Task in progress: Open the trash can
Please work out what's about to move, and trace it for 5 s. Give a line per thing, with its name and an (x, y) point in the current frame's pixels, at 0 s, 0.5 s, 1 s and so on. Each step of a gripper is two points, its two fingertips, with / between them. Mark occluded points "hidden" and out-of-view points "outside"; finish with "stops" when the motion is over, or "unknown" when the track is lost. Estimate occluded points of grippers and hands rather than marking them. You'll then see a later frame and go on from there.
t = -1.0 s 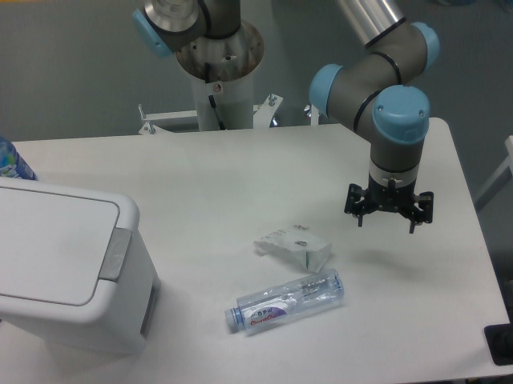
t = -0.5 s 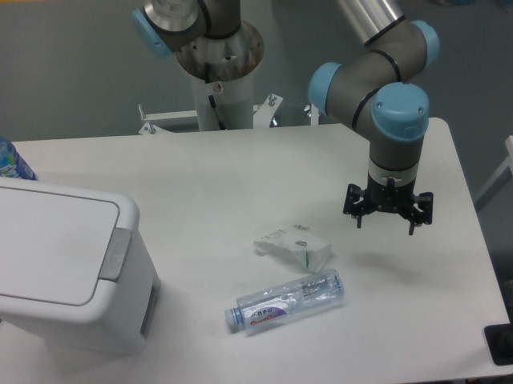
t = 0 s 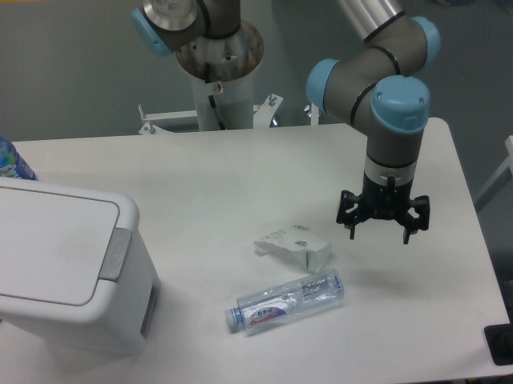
gripper: (404, 239)/(355, 234) (393, 263)/(339, 266) (345, 290)/(283, 293) (286, 285)/(218, 285) (219, 261)/(152, 257) (191, 266)/(124, 262) (188, 271)/(124, 268) (187, 268)/(123, 265) stops

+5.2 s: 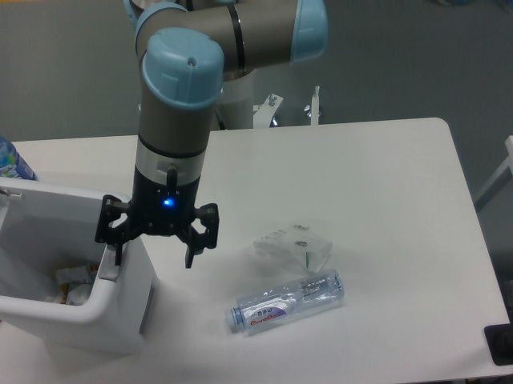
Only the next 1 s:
gripper: (186, 264)/(122, 261) (233, 248)/(169, 248) (337, 229)/(276, 230)

